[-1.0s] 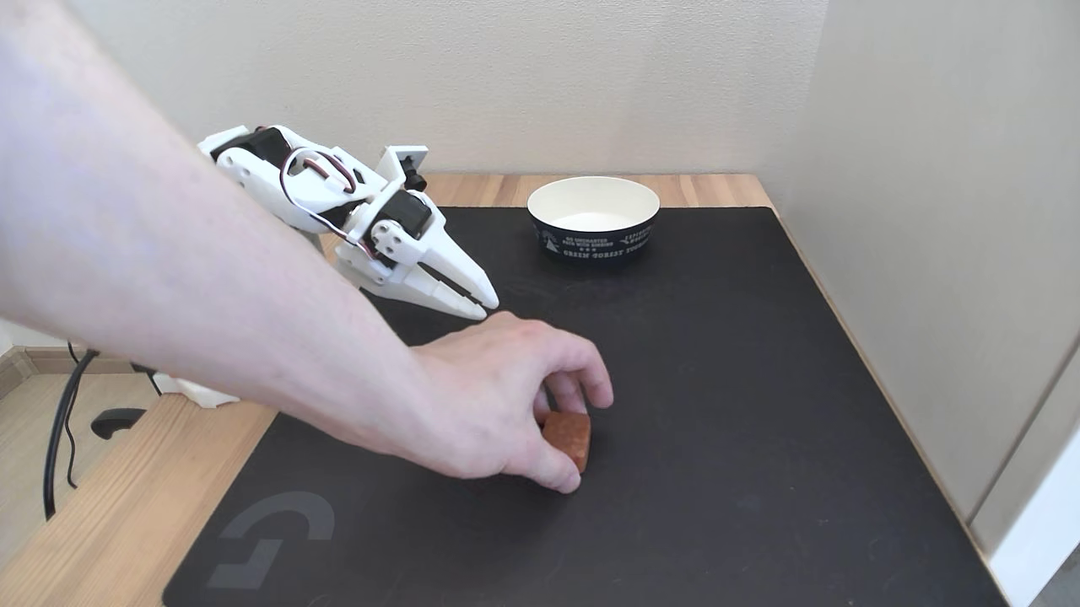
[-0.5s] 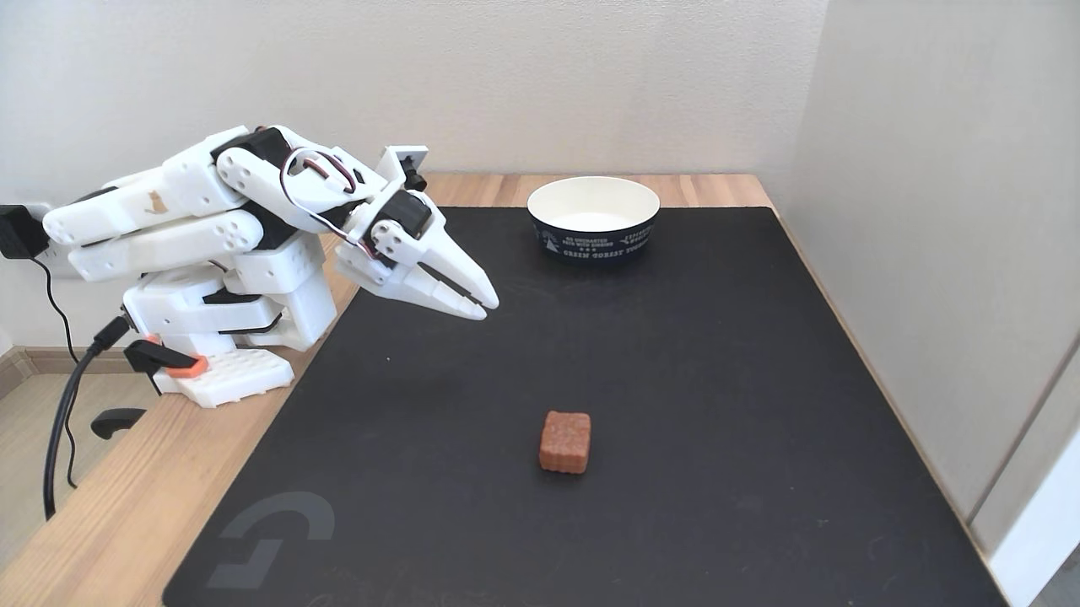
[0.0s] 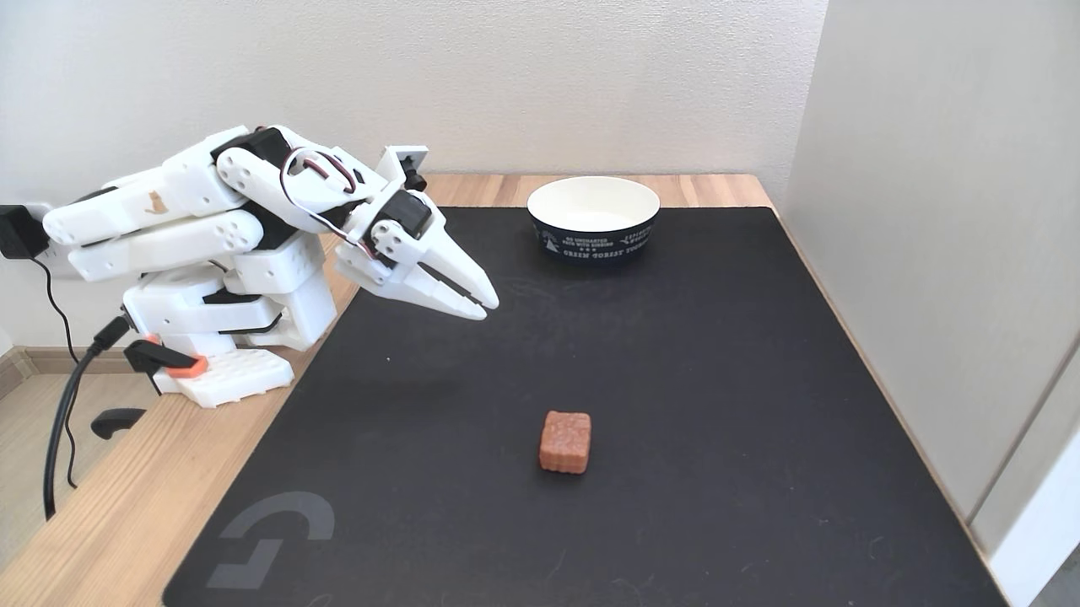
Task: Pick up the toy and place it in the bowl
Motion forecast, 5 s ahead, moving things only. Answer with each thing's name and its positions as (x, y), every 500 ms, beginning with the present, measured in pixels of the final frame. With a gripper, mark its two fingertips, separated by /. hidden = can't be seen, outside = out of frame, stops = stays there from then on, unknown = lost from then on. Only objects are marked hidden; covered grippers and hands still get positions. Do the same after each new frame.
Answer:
brown toy cube: (565, 442) (565, 442) (565, 442) (565, 442) (565, 442) (565, 442) (587, 382) (622, 283) (657, 183) (624, 162) (603, 201)
gripper: (487, 315)/(488, 313) (487, 315)/(488, 313) (478, 326)/(482, 322) (487, 299)/(516, 285) (513, 356)/(554, 360) (517, 409)/(562, 409) (525, 455)/(568, 457) (536, 458)/(546, 458) (680, 193)/(688, 186) (614, 170)/(618, 165) (582, 191)/(595, 176)

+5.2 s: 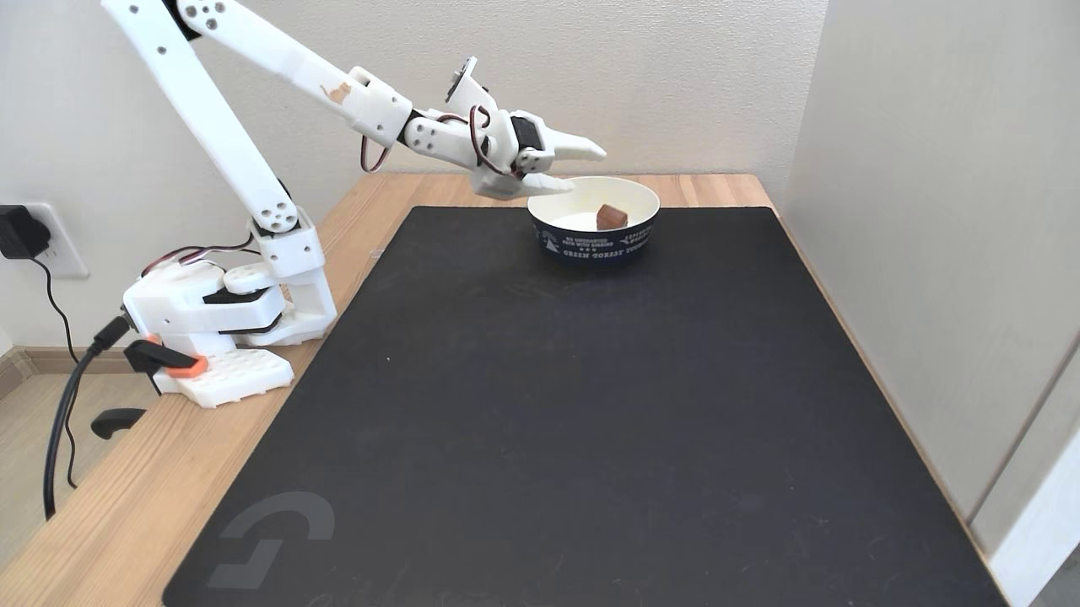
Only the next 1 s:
gripper: (580, 189)/(596, 174) (589, 203)/(589, 203) (513, 285)/(513, 284)

